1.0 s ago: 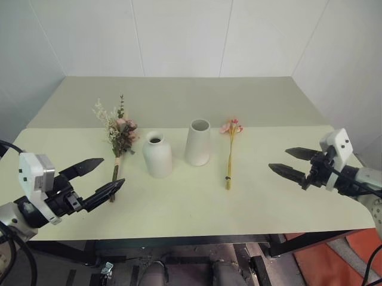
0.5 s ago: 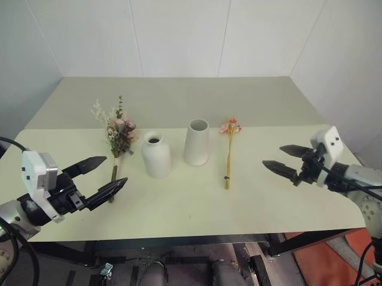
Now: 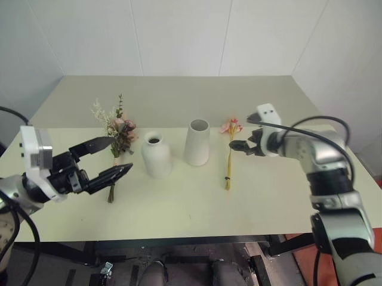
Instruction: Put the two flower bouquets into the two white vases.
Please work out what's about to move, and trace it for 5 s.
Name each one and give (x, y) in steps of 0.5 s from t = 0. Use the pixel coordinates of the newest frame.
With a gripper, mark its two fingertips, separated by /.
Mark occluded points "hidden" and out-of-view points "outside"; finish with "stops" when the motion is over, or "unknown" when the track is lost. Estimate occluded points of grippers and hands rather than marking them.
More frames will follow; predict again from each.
yellow wheat bouquet with pink flowers: (230, 146) (230, 146) (240, 102) (208, 37) (199, 55) (197, 70) (196, 82) stops
pink rose bouquet with greenery: (116, 140) (116, 140) (116, 140) (116, 140) (116, 140) (116, 140) (116, 140) (113, 135) (97, 99) (103, 30) (126, 36)
left gripper: (116, 139)/(133, 164) (116, 130)/(133, 155) (116, 130)/(133, 155) (125, 130)/(140, 154) (123, 140)/(136, 158) (121, 152)/(131, 163) (121, 163)/(128, 168) (118, 154)/(124, 157) (108, 122)/(113, 124) (114, 33)/(119, 35) (138, 50)/(142, 51)
right gripper: (247, 120)/(229, 145) (218, 132)/(223, 153) (240, 96)/(233, 117) (205, 38)/(204, 41) (210, 65)/(206, 74) (225, 92)/(220, 107) (239, 117)/(236, 139) (244, 124)/(242, 148) (248, 130)/(246, 155) (251, 134)/(249, 159) (255, 132)/(250, 157)

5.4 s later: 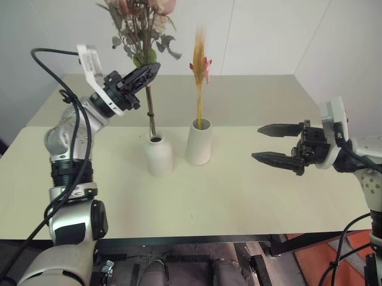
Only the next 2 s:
pink rose bouquet with greenery: (145, 42) (148, 59) (149, 83) (144, 98) (159, 100)
left gripper: (156, 63)/(161, 64) (155, 78)/(162, 82) (148, 98)/(160, 106) (112, 126)/(124, 143) (79, 139)/(90, 160)
right gripper: (257, 130)/(251, 155) (257, 131)/(252, 156) (258, 132)/(252, 157) (261, 133)/(255, 157) (266, 131)/(259, 152)

